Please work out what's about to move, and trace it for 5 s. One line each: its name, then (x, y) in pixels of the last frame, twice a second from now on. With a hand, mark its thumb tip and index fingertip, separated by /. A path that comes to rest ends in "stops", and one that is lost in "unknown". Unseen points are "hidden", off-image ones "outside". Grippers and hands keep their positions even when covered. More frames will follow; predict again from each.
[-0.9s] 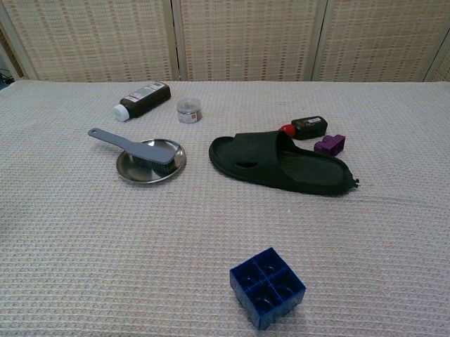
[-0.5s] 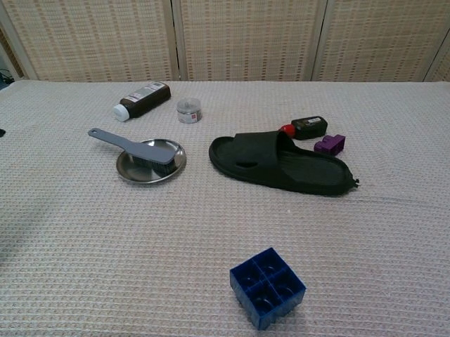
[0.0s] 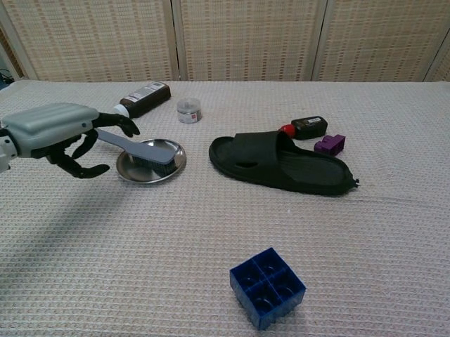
grey shoe brush: (139, 150) (139, 150) (137, 151) (137, 149) (150, 139) (180, 131) (215, 141) (237, 142) (230, 139) (231, 141) (232, 147)
left robot hand: (108, 167)/(139, 133) (124, 166)/(154, 134) (136, 165)/(158, 142) (141, 161)/(156, 143) (154, 151)/(168, 132) (183, 144)/(197, 124) (213, 156)/(231, 133) (234, 155)/(251, 132) (233, 151)/(250, 127) (239, 153)/(259, 129) (243, 162)/(267, 142)
right robot hand: outside outside outside outside (434, 208)/(372, 152) (395, 204)/(340, 158) (379, 213)/(325, 175) (380, 215)/(325, 179) stops

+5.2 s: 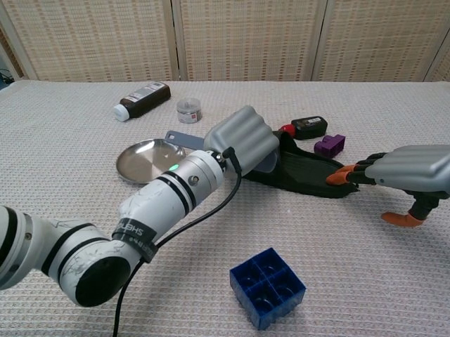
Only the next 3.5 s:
grey shoe brush: (230, 149) (209, 142) (193, 137) (142, 144) (130, 148) (133, 154) stops
left robot hand: (241, 166)/(266, 147) (221, 159)/(246, 138) (206, 153)/(231, 134) (155, 162)/(182, 142) (144, 168)/(178, 139) (146, 172)/(188, 133) (159, 173)/(201, 131) (122, 168)/(154, 104)
right robot hand: (382, 216)/(327, 180) (386, 211)/(330, 176) (385, 197)/(330, 160) (399, 156)/(340, 115) (402, 150)/(342, 107) (404, 154)/(343, 110) (408, 152)/(347, 108) outside

